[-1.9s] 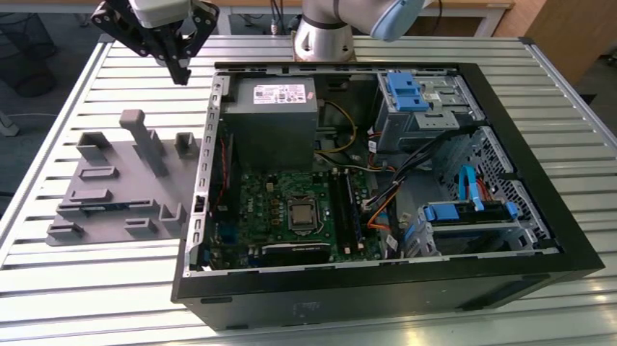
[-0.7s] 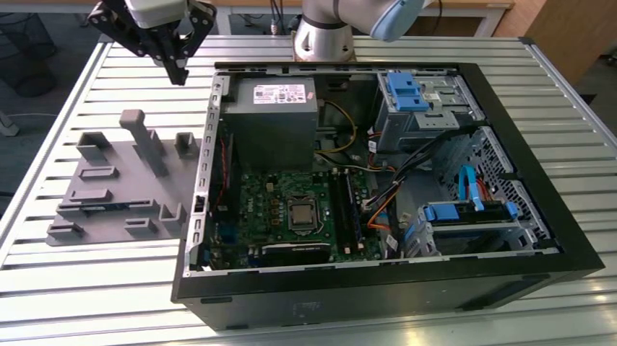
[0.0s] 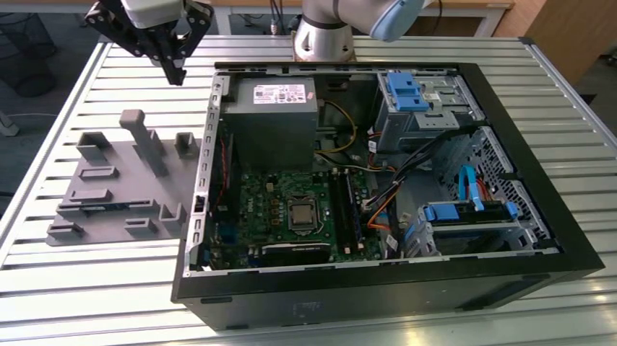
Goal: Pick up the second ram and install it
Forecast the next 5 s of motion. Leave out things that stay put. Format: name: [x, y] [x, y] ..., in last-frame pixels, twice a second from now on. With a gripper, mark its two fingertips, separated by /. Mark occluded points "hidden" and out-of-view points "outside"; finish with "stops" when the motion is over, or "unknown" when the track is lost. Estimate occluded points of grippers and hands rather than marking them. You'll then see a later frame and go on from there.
gripper: [180, 84]/[180, 84] [177, 84]/[177, 84] [173, 85]/[172, 85] [168, 85]/[168, 85] [165, 85]/[165, 85] [160, 85]/[160, 85] [152, 85]/[152, 85] [141, 85]/[140, 85] [136, 85]/[135, 85] [131, 86]/[130, 86] [125, 88]/[125, 88]

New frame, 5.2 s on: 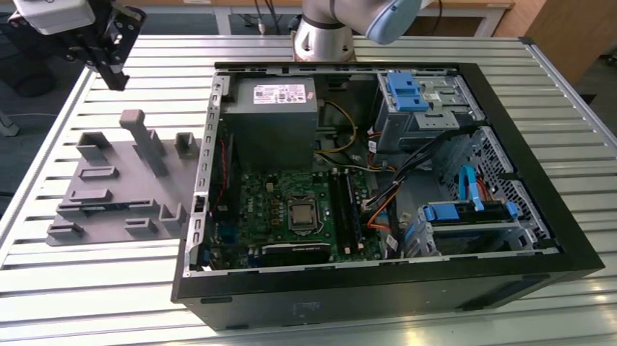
gripper: [123, 90]/[122, 90] [115, 93]/[115, 93] [102, 96]/[101, 96] [84, 97]/[83, 97] [64, 98]/[63, 98] [52, 98]/[52, 98] stops

